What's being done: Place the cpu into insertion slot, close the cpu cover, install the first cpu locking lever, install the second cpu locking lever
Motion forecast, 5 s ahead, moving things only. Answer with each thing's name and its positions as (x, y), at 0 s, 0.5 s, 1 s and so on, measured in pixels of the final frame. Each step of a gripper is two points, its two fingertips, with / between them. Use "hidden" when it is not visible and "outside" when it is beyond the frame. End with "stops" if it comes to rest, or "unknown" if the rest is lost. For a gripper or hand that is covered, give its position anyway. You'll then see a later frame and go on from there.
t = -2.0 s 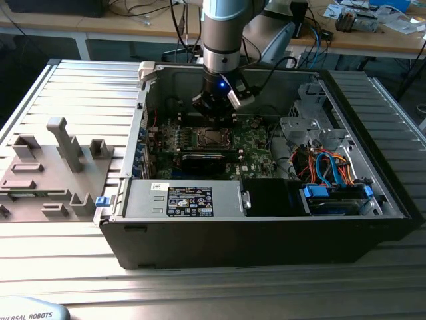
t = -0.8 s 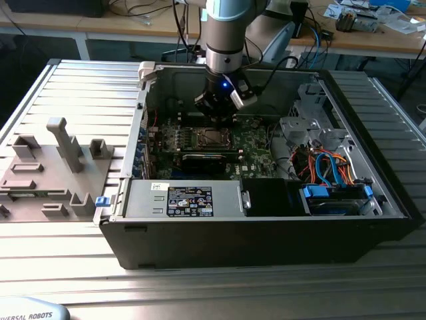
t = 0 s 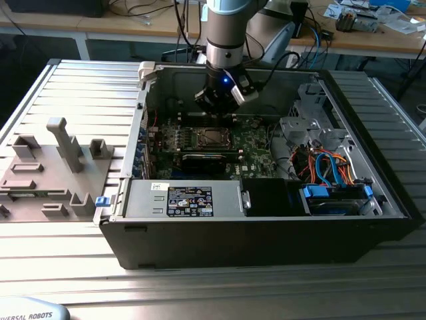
gripper: (219, 124)/(219, 124) (219, 126)/(219, 126) (220, 131)/(220, 131) (221, 137)/(220, 137) (222, 131)/(221, 131) (222, 126)/(222, 126) stops

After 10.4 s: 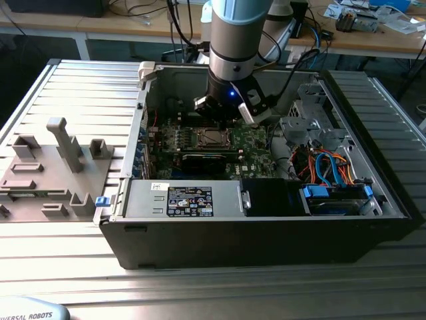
second metal CPU locking lever: (222, 137) (222, 137) (222, 137) (221, 138) (221, 139) (220, 140) (218, 141) (216, 142) (215, 143) (213, 144) (211, 146)
gripper: (223, 128)/(222, 128) (223, 129)/(222, 129) (222, 130)/(222, 130) (222, 131)/(222, 131) (221, 132)/(221, 132) (219, 134)/(219, 134) (215, 136)/(214, 137) (211, 139)/(210, 139) (207, 141)/(207, 141) (203, 142)/(203, 142) (200, 145)/(199, 145)

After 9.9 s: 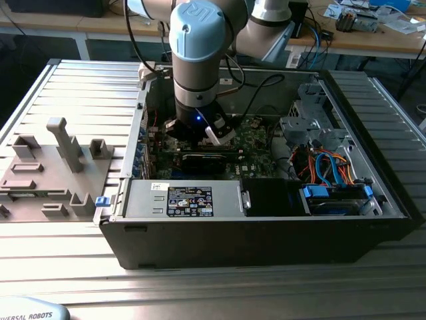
gripper: (197, 145)/(196, 146) (203, 144)/(203, 144) (207, 142)/(207, 142) (212, 139)/(212, 139) (213, 136)/(213, 136) (213, 134)/(213, 134) (214, 133)/(213, 133) (216, 132)/(215, 132) (218, 127)/(218, 127) (219, 116)/(219, 116) (219, 115)/(219, 115)

